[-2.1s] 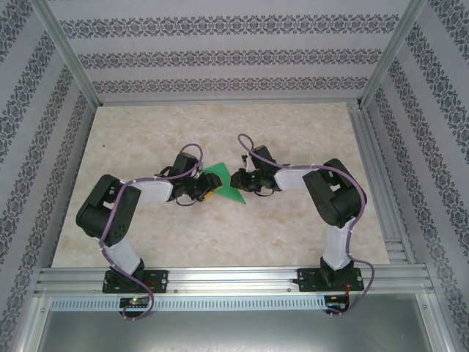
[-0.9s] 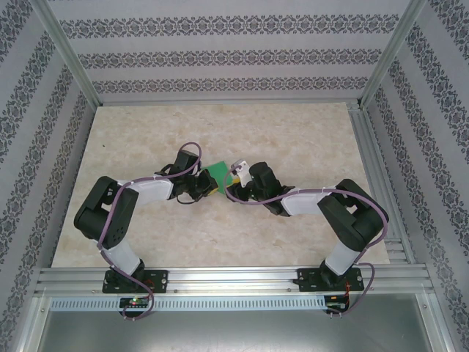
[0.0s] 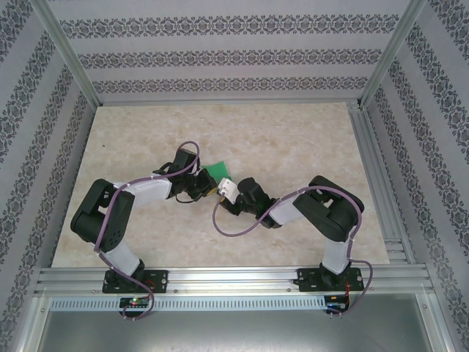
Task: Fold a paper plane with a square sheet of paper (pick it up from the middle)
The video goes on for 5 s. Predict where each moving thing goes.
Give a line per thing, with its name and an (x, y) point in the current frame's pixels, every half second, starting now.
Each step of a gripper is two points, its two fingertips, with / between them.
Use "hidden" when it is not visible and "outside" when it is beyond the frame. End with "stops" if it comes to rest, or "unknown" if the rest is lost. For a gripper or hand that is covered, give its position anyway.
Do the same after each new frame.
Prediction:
robot's left gripper: (216, 188)/(217, 188) (214, 189)/(218, 184) (214, 187)/(215, 186) (214, 186)/(216, 185) (214, 186)/(216, 184) (200, 176)/(208, 168) (200, 180)/(209, 172) (205, 181)/(212, 176) (210, 176)/(216, 172) (213, 176)/(218, 172) (216, 173)/(222, 170)
robot's right gripper: (220, 198)/(223, 193) (221, 194)/(222, 192) (221, 194)/(222, 192) (217, 192)/(221, 186) (218, 191)/(219, 189) (219, 188)/(219, 187) (217, 180)/(217, 180) (218, 180)/(218, 180) (220, 182)/(220, 182) (224, 183)/(224, 183) (222, 185)/(222, 185)

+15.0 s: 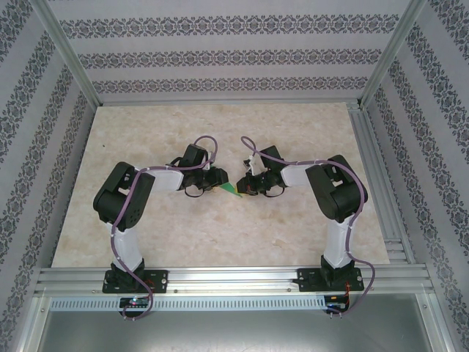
robot's right gripper: (236, 192)/(236, 192) (232, 184)/(232, 184) (229, 192)/(229, 192) (233, 192)/(233, 192) (237, 195)/(237, 195) (235, 184)/(236, 185) (228, 190)/(229, 190) (232, 191)/(232, 191) (236, 193)/(236, 193) (239, 190)/(240, 190) (230, 182)/(230, 182)

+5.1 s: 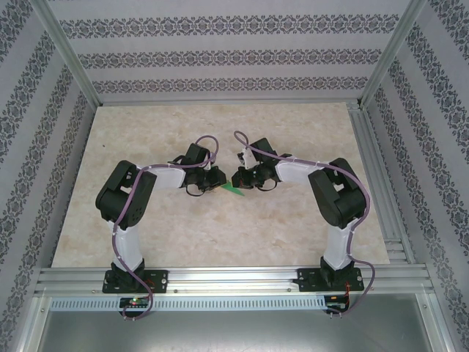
robot's left gripper: (222, 184)/(225, 182) (222, 184)/(225, 182) (223, 183)/(226, 181) (228, 187)/(231, 186) (229, 189)/(231, 188) (225, 183)/(228, 182) (223, 181)/(225, 180) (214, 176)/(217, 175) (203, 170)/(206, 169) (191, 164)/(194, 163) (200, 168)/(204, 167)

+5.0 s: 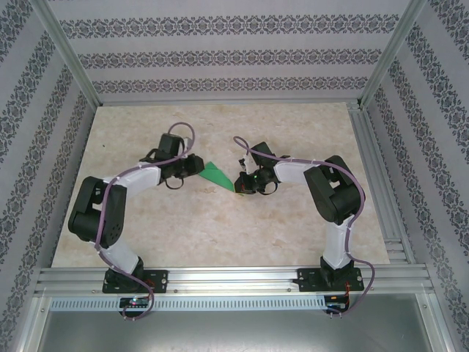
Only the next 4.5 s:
robot's left gripper: (199, 168)/(203, 166) (226, 185)/(229, 184) (220, 179)/(223, 178) (205, 173)/(208, 172) (192, 169)/(196, 167) (176, 165)/(186, 160) (191, 169)/(212, 165) (211, 172)/(229, 171) (208, 175)/(222, 175) (210, 184)/(215, 183)
robot's right gripper: (236, 192)/(236, 192) (236, 192)/(236, 192) (236, 192)/(236, 192) (236, 192)/(236, 192) (235, 192)/(236, 192) (233, 174)/(243, 174) (270, 158)/(288, 161) (278, 163)/(299, 168) (277, 163)/(297, 168) (276, 166)/(295, 171)

